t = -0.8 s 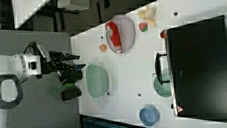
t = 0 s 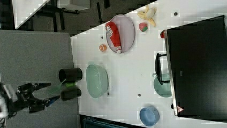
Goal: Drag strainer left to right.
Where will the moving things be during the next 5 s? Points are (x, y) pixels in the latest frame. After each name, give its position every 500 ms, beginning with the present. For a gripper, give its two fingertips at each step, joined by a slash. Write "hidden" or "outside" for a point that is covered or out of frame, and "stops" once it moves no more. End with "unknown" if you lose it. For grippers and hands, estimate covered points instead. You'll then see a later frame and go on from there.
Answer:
green oval strainer: (97, 81) (97, 81) (97, 81) (97, 81) (98, 81) (99, 81) (101, 80) (109, 77) (118, 74) (125, 76) (131, 76)
robot gripper: (51, 84)/(60, 97) (64, 82)/(70, 95) (78, 80)/(80, 93) (93, 79)/(94, 91) (96, 78)/(98, 90) (99, 77)/(101, 89) (103, 75)/(106, 87) (112, 72)/(114, 85) (121, 69)/(123, 82) (130, 69)/(132, 83) (137, 69)/(138, 83)

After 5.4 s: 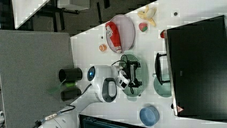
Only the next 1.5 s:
robot gripper: (140, 68)/(142, 82) (113, 74)/(117, 89) (85, 80)/(92, 97) (61, 85)/(70, 103)

